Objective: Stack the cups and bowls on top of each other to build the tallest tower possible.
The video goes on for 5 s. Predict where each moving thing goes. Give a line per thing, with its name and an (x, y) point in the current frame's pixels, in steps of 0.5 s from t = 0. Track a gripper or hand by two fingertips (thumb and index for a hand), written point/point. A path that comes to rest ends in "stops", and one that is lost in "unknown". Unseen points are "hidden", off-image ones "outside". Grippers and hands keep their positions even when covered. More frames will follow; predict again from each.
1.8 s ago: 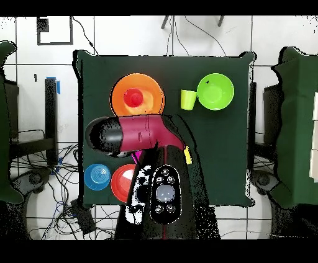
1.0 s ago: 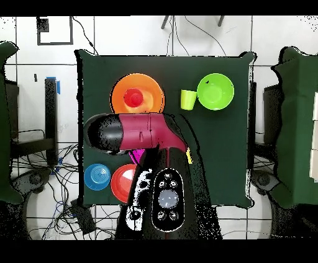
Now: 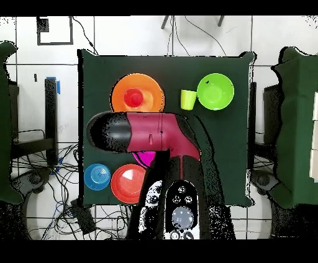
large magenta bowl: (160, 142) (172, 149) (177, 151) (172, 147) (166, 137) (163, 125) (161, 112) (161, 104) (161, 103) (160, 102) (158, 100)
gripper: (141, 126)/(141, 126) (151, 130)/(151, 130) (156, 133)/(156, 133) (152, 126)/(152, 126) (143, 114)/(143, 114) (144, 103)/(144, 103) (139, 88)/(139, 88) (140, 83)/(140, 83) (140, 86)/(140, 86) (140, 86)/(140, 86) (137, 84)/(137, 84)

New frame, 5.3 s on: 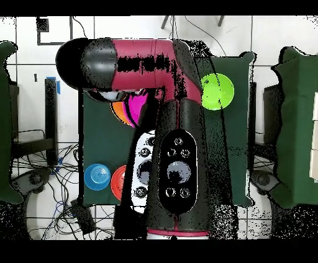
large magenta bowl: (155, 99) (153, 93) (153, 93) (153, 94) (152, 95) (151, 95) stops
gripper: (134, 83)/(134, 83) (132, 78)/(132, 78) (131, 78)/(131, 78) (130, 78)/(130, 78) (129, 79)/(129, 79) (128, 81)/(128, 81) (128, 79)/(128, 79) (128, 77)/(128, 77) stops

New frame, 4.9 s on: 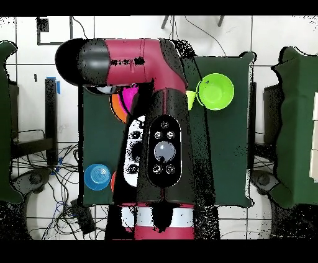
large magenta bowl: (149, 95) (148, 95) (156, 95) (160, 93) (163, 95) (161, 98) (162, 99) (166, 101) (167, 101) (165, 102) (165, 104)
gripper: (127, 76)/(127, 76) (128, 79)/(128, 79) (131, 78)/(131, 78) (138, 76)/(138, 76) (139, 79)/(139, 79) (136, 82)/(136, 82) (140, 83)/(140, 83) (143, 84)/(143, 84) (142, 84)/(142, 84) (140, 86)/(140, 86) (142, 88)/(142, 88)

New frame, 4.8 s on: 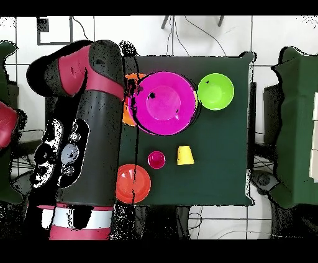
large magenta bowl: (164, 103) (166, 105) (167, 105) (167, 105) (167, 104) (165, 103) (164, 103) (160, 104) (158, 107) stops
human hand: outside outside outside outside outside outside outside outside (40, 90)/(46, 76) (47, 90)/(53, 76) (48, 90)/(54, 76)
gripper: (141, 88)/(141, 88) (144, 89)/(144, 89) (144, 89)/(144, 89) (144, 89)/(144, 89) (143, 87)/(143, 87) (141, 87)/(141, 87) (140, 88)/(140, 88) (135, 89)/(135, 89) stops

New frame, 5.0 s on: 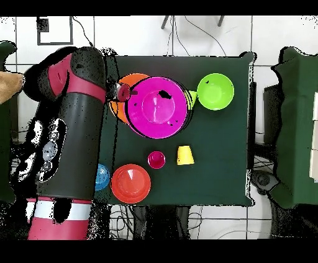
large magenta bowl: (158, 107) (157, 107) (155, 107) (151, 106) (147, 104) (144, 101) (144, 101) (143, 101) (143, 101) (144, 100) (140, 96)
human hand: (48, 90)/(54, 76) (48, 90)/(54, 76) (48, 90)/(54, 76) (47, 90)/(53, 76) (46, 89)/(52, 75) (44, 88)/(50, 74) (44, 88)/(50, 74) (44, 88)/(50, 74) (44, 88)/(50, 74) stops
gripper: (135, 91)/(135, 91) (134, 91)/(134, 91) (134, 92)/(134, 92) (132, 92)/(132, 92) (126, 86)/(126, 86) (124, 84)/(124, 84) (124, 83)/(124, 83) (123, 83)/(123, 83) (123, 83)/(123, 83) (123, 82)/(123, 82) (119, 78)/(119, 78)

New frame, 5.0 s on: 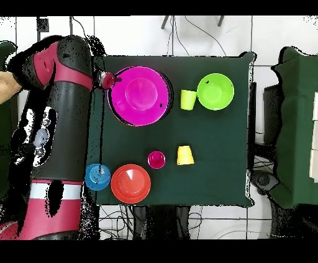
large magenta bowl: (140, 96) (139, 95) (139, 94) (140, 94) (140, 94) (140, 95) (140, 95) (141, 95) (141, 95) (146, 95) (148, 93)

